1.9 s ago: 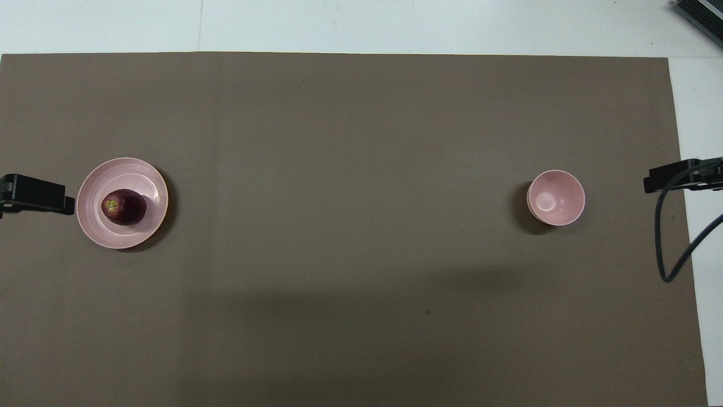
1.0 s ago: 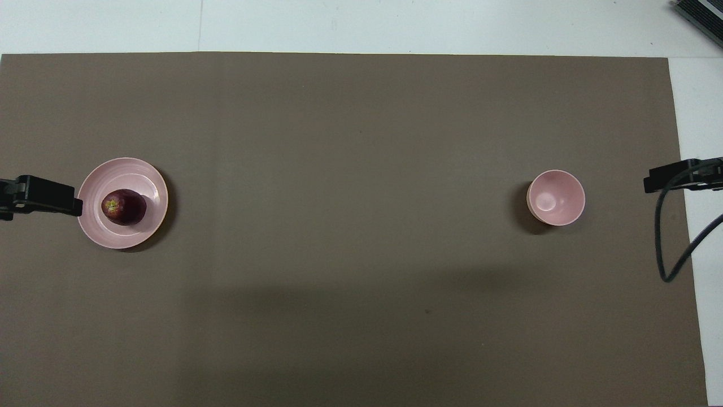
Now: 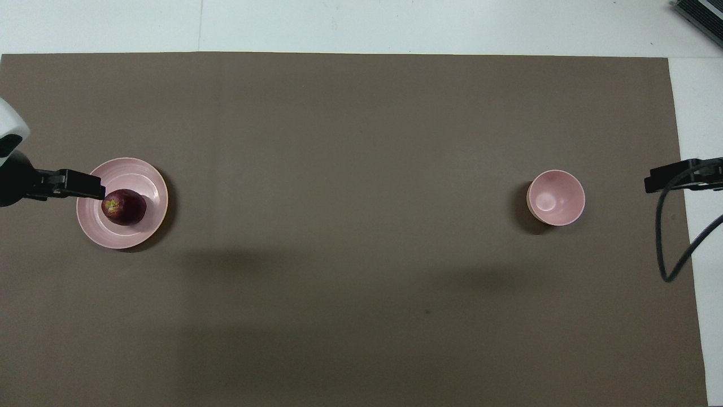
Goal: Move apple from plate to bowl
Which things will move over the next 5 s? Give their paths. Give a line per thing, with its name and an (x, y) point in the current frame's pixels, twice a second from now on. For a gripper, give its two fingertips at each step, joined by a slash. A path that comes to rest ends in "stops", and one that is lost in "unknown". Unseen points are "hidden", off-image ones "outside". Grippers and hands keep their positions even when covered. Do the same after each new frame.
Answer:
dark red apple: (124, 207) (124, 207) (124, 207) (124, 207) (124, 207) (123, 204) (106, 184) (69, 178) (75, 182) (143, 183) (228, 195)
robot's left gripper: (99, 192)/(45, 193) (108, 193)/(58, 193) (123, 195)/(77, 193) (134, 197)/(92, 195) (145, 205)/(105, 203) (142, 203)/(110, 201) (120, 180)/(86, 178) (91, 175)/(51, 171) (92, 181)/(51, 178) (165, 169)/(134, 184) (243, 183)/(220, 206)
robot's right gripper: (715, 182)/(652, 185) (713, 184)/(649, 187) (693, 191)/(632, 195) (690, 195)/(629, 199) (689, 196)/(628, 200) (688, 197)/(627, 201) (685, 199)/(625, 203) (659, 211)/(604, 210) (612, 231)/(564, 221) (558, 247)/(511, 222) (514, 265)/(475, 222)

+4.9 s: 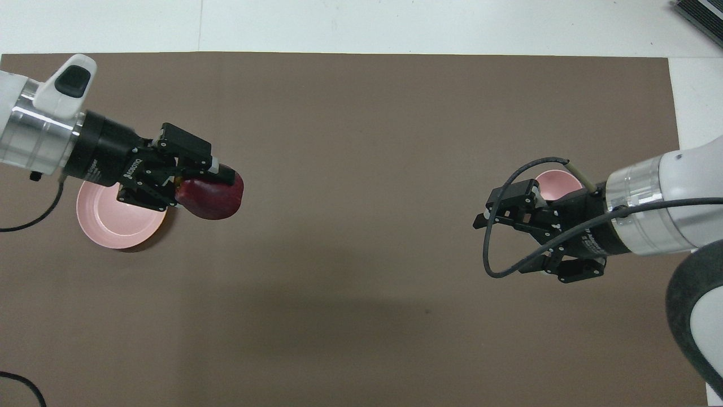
dark red apple: (210, 193) (295, 201) (364, 210) (412, 216) (434, 220) (442, 222) (456, 221) (465, 219) (477, 223) (510, 234) (547, 234)
robot's left gripper: (230, 178)/(205, 202) (311, 188)/(297, 210) (381, 197)/(372, 216) (433, 206)/(421, 223) (449, 205)/(436, 221) (469, 210)/(456, 227) (483, 207)/(469, 224) (484, 198)/(466, 219) (445, 167)/(425, 191) (360, 149)/(338, 171) (287, 152)/(257, 167)
robot's right gripper: (522, 262)/(480, 223) (491, 258)/(464, 202) (462, 249)/(449, 185) (454, 234)/(447, 169) (465, 242)/(453, 175) (465, 251)/(452, 183) (458, 251)/(445, 195) (458, 250)/(446, 195) (460, 251)/(448, 196) (509, 258)/(491, 211) (552, 255)/(521, 225)

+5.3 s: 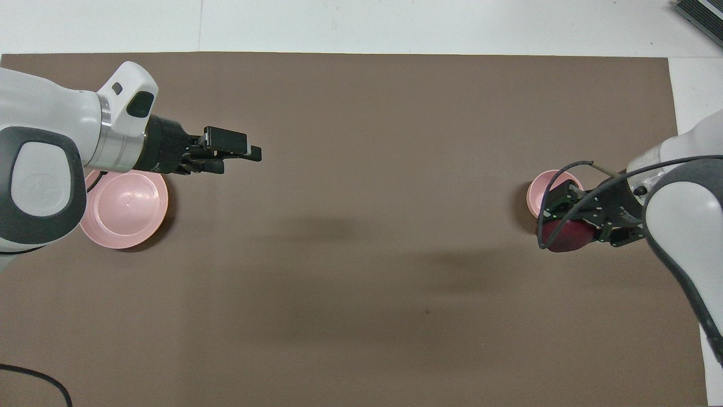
dark red apple: (568, 231) (579, 200) (570, 197) (562, 198) (557, 198) stops
robot's left gripper: (256, 154)/(221, 166) (171, 153)/(122, 157) (119, 152)/(57, 151) (73, 170)/(7, 170) (60, 184)/outside (70, 199)/(6, 200) (72, 196)/(9, 197) (66, 195)/(2, 197) stops
robot's right gripper: (577, 238)/(542, 220) (600, 200)/(562, 196) (587, 193)/(552, 191) (582, 203)/(547, 202) (578, 205)/(544, 203) (580, 204)/(542, 202) (583, 201)/(541, 200) (599, 185)/(553, 184) (670, 188)/(610, 185) outside/(676, 209) outside/(676, 218)

